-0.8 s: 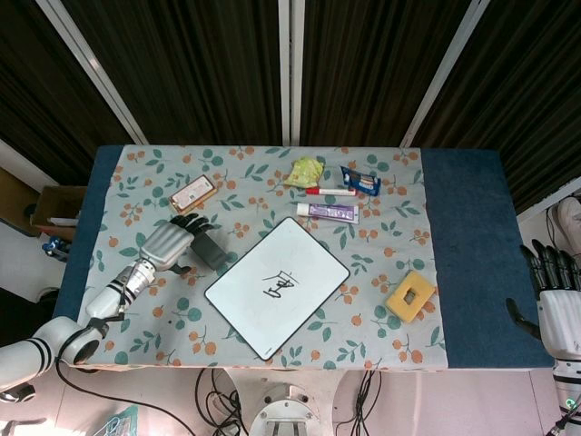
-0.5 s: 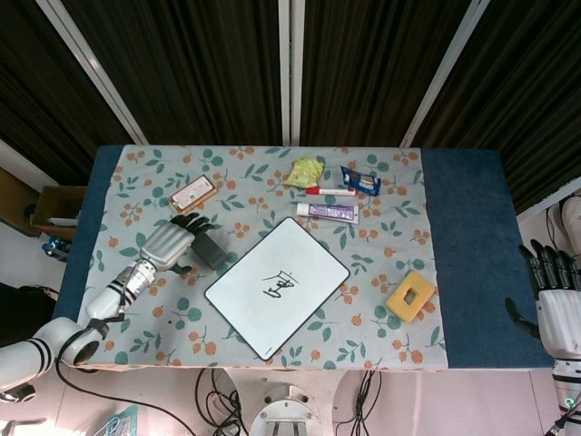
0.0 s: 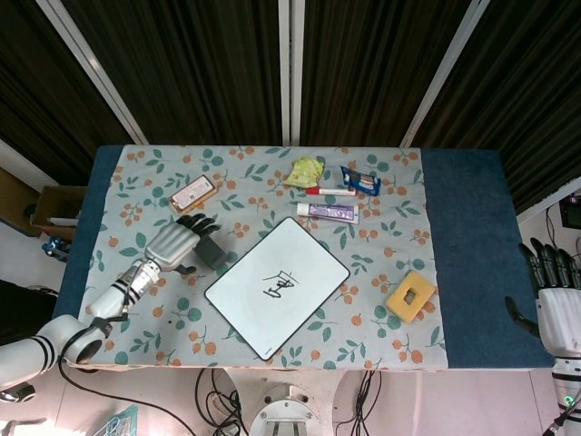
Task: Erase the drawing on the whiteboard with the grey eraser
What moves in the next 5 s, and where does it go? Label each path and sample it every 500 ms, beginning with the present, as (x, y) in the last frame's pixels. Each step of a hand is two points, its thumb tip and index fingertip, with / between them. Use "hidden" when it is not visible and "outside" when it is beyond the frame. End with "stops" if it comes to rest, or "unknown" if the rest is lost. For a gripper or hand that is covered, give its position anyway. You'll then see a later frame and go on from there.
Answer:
grey eraser: (208, 250) (208, 250) (208, 251) (211, 249) (229, 268) (252, 297) (266, 298) (275, 275) (283, 267) (289, 289) (260, 268)
left robot hand: (195, 268)/(220, 227) (202, 266)/(227, 233) (204, 263)/(220, 240) (206, 259)/(219, 239) (223, 278)/(238, 258) (245, 305)/(262, 287) (260, 307)/(277, 289) (271, 285)/(285, 266) (280, 277)/(292, 257) (286, 299)/(300, 280) (256, 278)/(270, 258)

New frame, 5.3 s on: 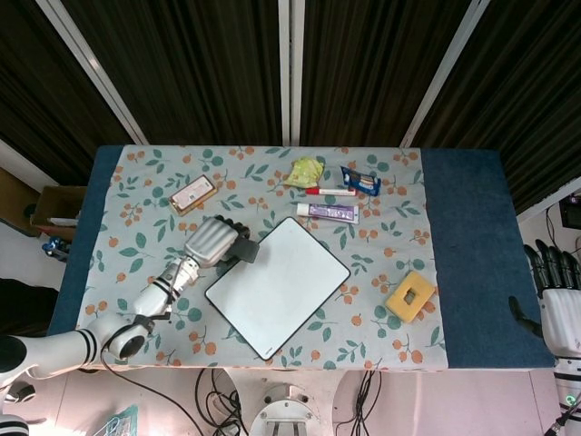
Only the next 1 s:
grey eraser: (237, 247) (213, 243) (205, 240)
left robot hand: (233, 259)/(246, 237) (211, 257)/(221, 233) (198, 253)/(210, 214)

